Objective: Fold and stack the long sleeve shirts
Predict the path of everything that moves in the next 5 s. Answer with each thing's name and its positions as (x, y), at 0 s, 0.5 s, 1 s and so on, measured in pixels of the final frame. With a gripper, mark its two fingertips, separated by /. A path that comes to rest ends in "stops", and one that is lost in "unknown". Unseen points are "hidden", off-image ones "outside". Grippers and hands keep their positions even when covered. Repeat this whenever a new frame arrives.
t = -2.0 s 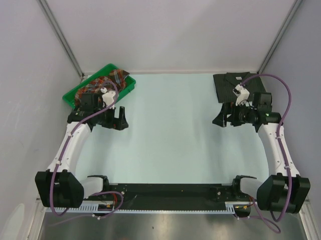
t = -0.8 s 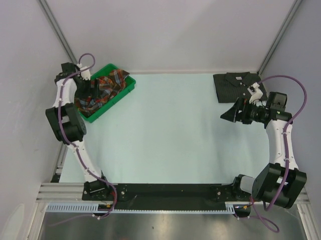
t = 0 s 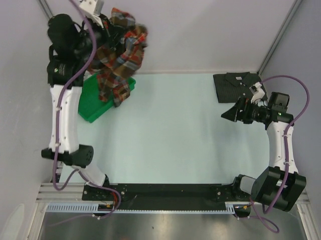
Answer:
red plaid long sleeve shirt: (119, 56) (145, 96) (167, 129) (167, 129) (168, 127) (175, 116) (178, 111) (174, 114) (180, 136) (176, 141) (174, 136)
robot's left gripper: (125, 27)/(125, 27) (139, 34)/(139, 34) (141, 102)/(152, 111) (126, 123)/(137, 128) (130, 125)/(138, 128) (132, 109)/(132, 109) (136, 108)/(136, 108) (159, 105)/(159, 105) (190, 125)/(190, 125) (167, 107)/(167, 107) (161, 93)/(161, 93)
robot's right gripper: (222, 115)/(232, 117) (223, 114)/(234, 116) (217, 116)/(228, 114) (180, 140)/(189, 130) (169, 136)/(172, 133) (214, 81)/(214, 81) (229, 64)/(229, 64) (193, 58)/(193, 58) (154, 70)/(161, 63) (218, 116)/(228, 113) (203, 140)/(210, 140)

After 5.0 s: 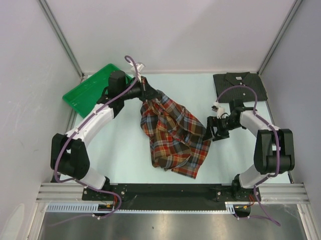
red plaid long sleeve shirt: (174, 136) (180, 129) (193, 128) (182, 138) (182, 139) (182, 139) (182, 139) (182, 139) (182, 139) (182, 138) (184, 137)
robot's left gripper: (161, 94)/(161, 94) (172, 115)/(172, 115) (154, 105)/(159, 109) (150, 107)/(155, 112) (182, 156)/(177, 169) (203, 150)/(205, 165) (200, 152)/(202, 160) (179, 132)/(184, 138) (181, 138)/(183, 140) (178, 131)/(178, 131) (174, 153)/(173, 156)
robot's right gripper: (203, 140)/(212, 140) (222, 93)/(222, 93) (201, 93)/(201, 93) (206, 143)/(207, 132) (224, 142)/(228, 134) (234, 137)/(244, 131) (235, 137)/(245, 130) (210, 162)/(213, 149) (207, 165)/(207, 151) (209, 152)/(209, 152) (233, 116)/(233, 116)

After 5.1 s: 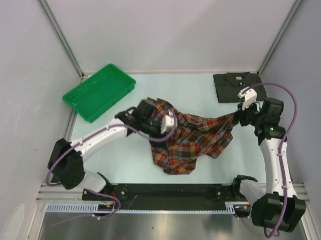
robot's left gripper: (168, 139)/(168, 147) (175, 128)/(172, 139) (160, 133)/(160, 133) (142, 120)/(142, 120) (141, 122)/(141, 122) (140, 123)/(140, 123) (138, 123)/(138, 123) (133, 116)/(133, 116) (133, 113)/(133, 113) stops
robot's right gripper: (235, 113)/(235, 113) (233, 109)/(233, 109) (233, 114)/(233, 114) (226, 122)/(229, 120) (217, 144)/(219, 128) (208, 146)/(205, 136) (213, 144)/(211, 138) (219, 116)/(219, 116) (194, 131)/(195, 126) (213, 142)/(215, 130) (220, 152)/(221, 137)

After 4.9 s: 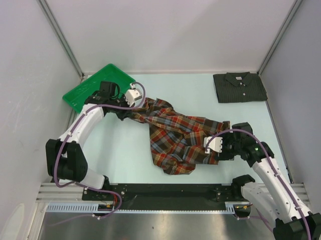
red plaid long sleeve shirt: (180, 137) (179, 139) (179, 138) (179, 138) (179, 138) (180, 137) (180, 127) (180, 115) (181, 103) (187, 88) (197, 103)
robot's left gripper: (132, 115)/(132, 115) (132, 113)/(132, 113) (128, 105)/(128, 105) (129, 107)/(129, 107) (129, 110)/(129, 110) (127, 110)/(128, 111) (127, 119)/(130, 127) (127, 119)/(127, 119) (121, 70)/(121, 70) (105, 53)/(105, 53) (66, 59)/(66, 59)
robot's right gripper: (221, 152)/(222, 138) (197, 155)/(196, 145) (221, 145)/(222, 134) (217, 154)/(217, 142) (211, 138)/(211, 138) (219, 122)/(219, 122) (218, 122)/(218, 122) (219, 116)/(219, 116) (240, 63)/(240, 63) (273, 39)/(273, 39) outside

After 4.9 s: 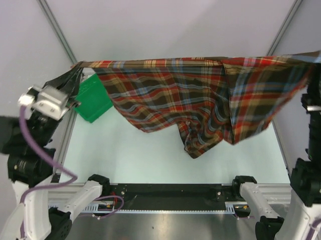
red plaid long sleeve shirt: (200, 95) (189, 124) (179, 148) (178, 140) (178, 141) (178, 141) (178, 141) (178, 141) (178, 140) stops
robot's left gripper: (81, 59)/(81, 59) (105, 58)/(105, 58) (136, 99)/(136, 99) (139, 77)/(144, 83) (143, 107)/(148, 117) (144, 132)/(148, 143) (142, 130)/(145, 139) (140, 148)/(141, 159) (138, 150)/(139, 156) (141, 136)/(144, 145) (173, 164)/(169, 180)
robot's right gripper: outside (266, 50)/(266, 50) (223, 95)/(223, 95) (224, 85)/(235, 77) (230, 132)/(238, 122) (221, 149)/(227, 137) (219, 117)/(219, 117) (217, 120)/(225, 110) (228, 156)/(234, 149) (231, 136)/(238, 128) (224, 170)/(226, 157)

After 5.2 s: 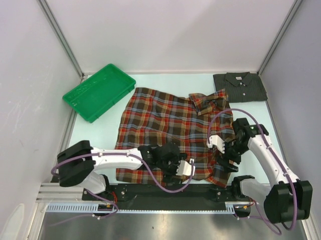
red plaid long sleeve shirt: (177, 138) (177, 138) (174, 126) (174, 126) (174, 125) stops
robot's left gripper: (181, 165)/(177, 182) (183, 173)/(183, 173) (178, 134)/(178, 134) (173, 133)/(175, 134) (164, 126)/(167, 129) (151, 139)/(155, 144) (149, 140)/(152, 145) (144, 142)/(148, 148) (147, 150)/(149, 160) (146, 161)/(147, 164) (135, 148)/(135, 148)
robot's right gripper: (225, 172)/(225, 159) (222, 177)/(220, 165) (221, 158)/(223, 147) (208, 157)/(212, 146) (208, 145)/(212, 139) (215, 121)/(221, 116) (216, 149)/(221, 145) (213, 145)/(219, 141) (215, 137)/(215, 137) (221, 137)/(221, 137) (230, 134)/(230, 134)

